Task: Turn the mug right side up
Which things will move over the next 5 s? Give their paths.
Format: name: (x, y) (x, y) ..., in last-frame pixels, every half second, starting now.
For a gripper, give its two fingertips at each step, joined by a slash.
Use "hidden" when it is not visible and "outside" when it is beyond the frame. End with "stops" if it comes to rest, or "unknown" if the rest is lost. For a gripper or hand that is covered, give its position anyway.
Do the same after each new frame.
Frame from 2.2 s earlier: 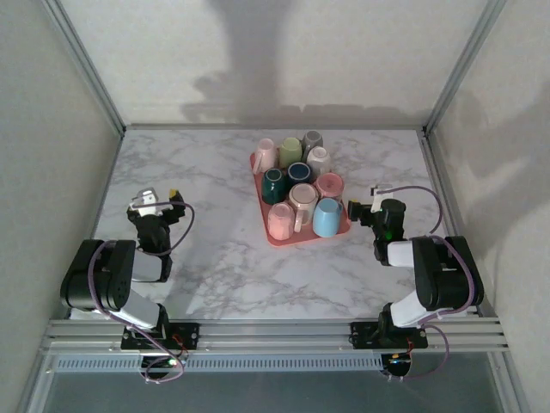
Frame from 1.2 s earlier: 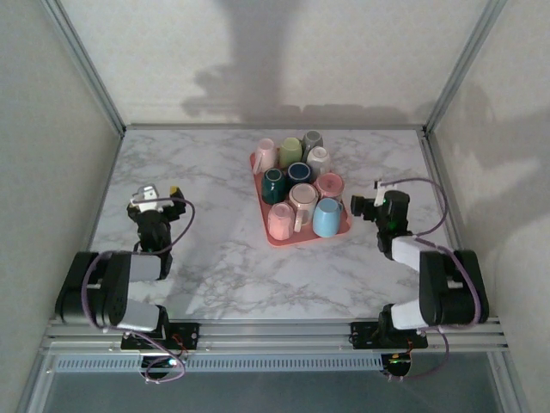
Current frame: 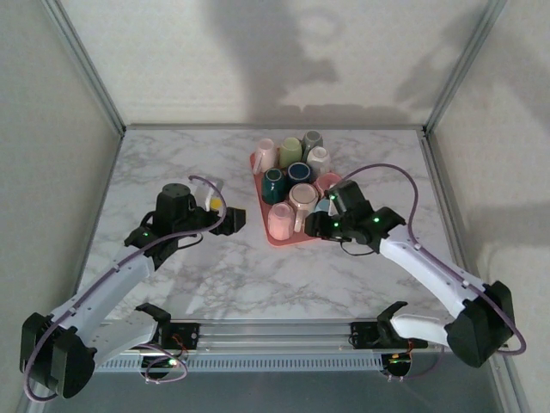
large cream-pink mug: (302, 205) (302, 204) (302, 203) (302, 202) (302, 201) (301, 197) (299, 193) (298, 189) (292, 176) (285, 162) (278, 149)
robot's left gripper: (222, 203)/(245, 211) (230, 206)/(249, 214) (231, 207)/(249, 216) (231, 208)/(250, 216) (232, 208)/(250, 217) (232, 208)/(250, 216) (232, 203)/(248, 207) (234, 198)/(247, 198) (246, 191)/(249, 183) (259, 186)/(256, 178) (271, 187)/(268, 179)
robot's right gripper: (307, 227)/(321, 229) (296, 220)/(308, 223) (294, 216)/(304, 219) (295, 214)/(305, 216) (299, 218)/(306, 219) (299, 218)/(305, 218) (303, 214)/(309, 215) (301, 204)/(308, 205) (293, 188)/(299, 188) (287, 175)/(291, 176) (283, 170)/(286, 171)

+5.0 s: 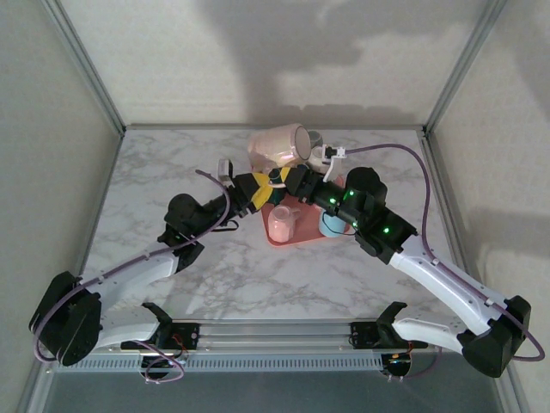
large cream-pink mug: (278, 149) (276, 148) (272, 148) (269, 152) (264, 165) (259, 178) (242, 169) (235, 158) (223, 154) (210, 149) (198, 145)
robot's left gripper: (271, 187)/(268, 178) (270, 178)/(267, 173) (269, 174)/(268, 172) (270, 175)/(269, 173) (264, 174)/(264, 174) (264, 175)/(265, 175) (260, 179)/(261, 179) (255, 174)/(256, 175) (227, 160)/(228, 160) (216, 156)/(217, 157) (215, 148)/(216, 148)
robot's right gripper: (283, 170)/(286, 171) (280, 170)/(283, 171) (276, 170)/(278, 171) (280, 168)/(285, 171) (292, 165)/(300, 171) (294, 174)/(305, 179) (301, 180)/(315, 182) (300, 188)/(315, 188) (303, 186)/(317, 186) (304, 183)/(319, 185) (306, 182)/(320, 184)

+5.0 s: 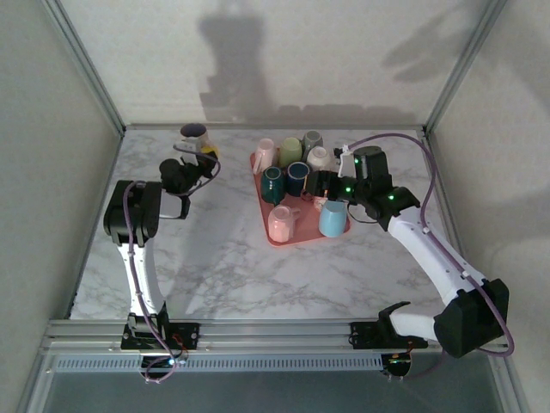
robot's left gripper: (215, 148)/(216, 148) (216, 152)/(217, 152) (215, 149)/(218, 150) (212, 148)/(218, 149) (225, 144)/(236, 148) (225, 168)/(237, 169) (222, 200)/(233, 196) (221, 207)/(232, 203) stops
robot's right gripper: (306, 182)/(320, 184) (304, 180)/(318, 183) (304, 179)/(318, 182) (308, 179)/(323, 183) (325, 197)/(344, 199) (316, 211)/(329, 197) (305, 217)/(304, 197) (301, 220)/(295, 202) (298, 223)/(292, 209) (300, 223)/(297, 215) (299, 225)/(298, 222)

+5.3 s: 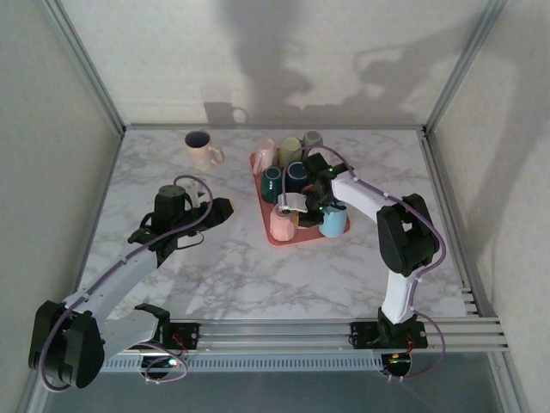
faceted pink mug: (284, 223) (283, 203) (291, 166) (297, 157) (298, 150) (294, 148) (291, 149) (289, 152) (262, 158) (220, 164) (177, 170)
robot's left gripper: (222, 210)/(232, 205) (228, 204)/(237, 200) (245, 196)/(249, 190) (263, 189)/(262, 182) (283, 185)/(282, 177) (287, 177)/(286, 172) (285, 173)/(285, 172) (282, 177)/(282, 177) (271, 178)/(273, 178) (229, 181)/(232, 180) (182, 183)/(184, 182)
robot's right gripper: (299, 224)/(299, 220) (297, 212)/(299, 209) (298, 184)/(301, 183) (298, 175)/(300, 176) (295, 168)/(296, 169) (289, 169)/(290, 170) (287, 167)/(289, 168) (289, 173)/(295, 175) (301, 182)/(313, 184) (312, 193)/(327, 194) (309, 195)/(324, 195)

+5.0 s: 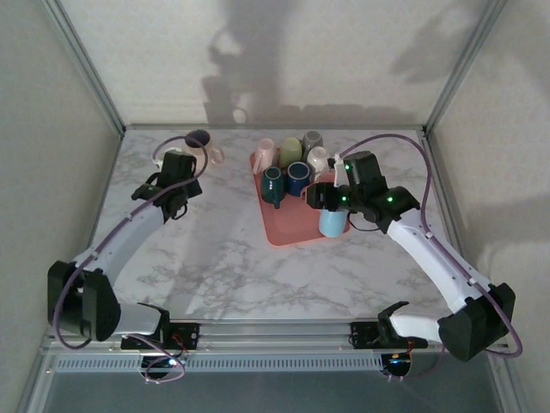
light blue mug: (333, 218) (333, 218) (333, 218) (333, 218) (333, 218) (332, 218) (330, 217) (307, 213) (302, 213) stops
patterned pink mug: (328, 190) (328, 190) (328, 190) (328, 190) (328, 190) (328, 190) (325, 190) (312, 187) stops
robot's left gripper: (182, 183)/(185, 182) (175, 186)/(178, 185) (179, 181)/(181, 180) (174, 177)/(186, 174) (180, 181)/(194, 178) (210, 200)/(221, 198) (213, 201)/(223, 199) (215, 201)/(225, 200) (232, 205)/(241, 205) stops
robot's right gripper: (309, 195)/(324, 195) (307, 194)/(323, 194) (306, 194)/(322, 194) (307, 194)/(325, 193) (334, 201)/(354, 199) (335, 213)/(357, 218) (324, 211)/(345, 217) (301, 215)/(319, 217) (312, 206)/(328, 206) (323, 219)/(333, 208) (321, 218)/(325, 203)

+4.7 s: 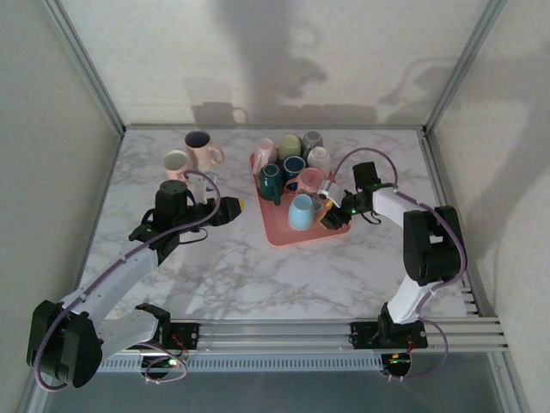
light blue mug: (302, 213) (301, 213) (300, 213) (297, 217) (296, 218) (295, 218) (295, 218) (295, 219) (293, 204) (291, 175) (289, 145)
robot's left gripper: (233, 204)/(243, 203) (234, 206)/(243, 206) (234, 207)/(244, 206) (235, 207)/(245, 207) (235, 208)/(245, 207) (235, 207)/(244, 206) (235, 206)/(244, 206) (235, 207)/(244, 207) (234, 203)/(242, 201) (247, 197)/(250, 194) (264, 192)/(262, 189)
robot's right gripper: (321, 220)/(327, 207) (321, 220)/(324, 205) (316, 219)/(319, 204) (313, 226)/(316, 213) (312, 223)/(315, 213) (309, 225)/(310, 217) (311, 222)/(312, 215) (310, 219)/(310, 219) (309, 213)/(310, 211) (304, 187)/(306, 186) (297, 163)/(298, 163)

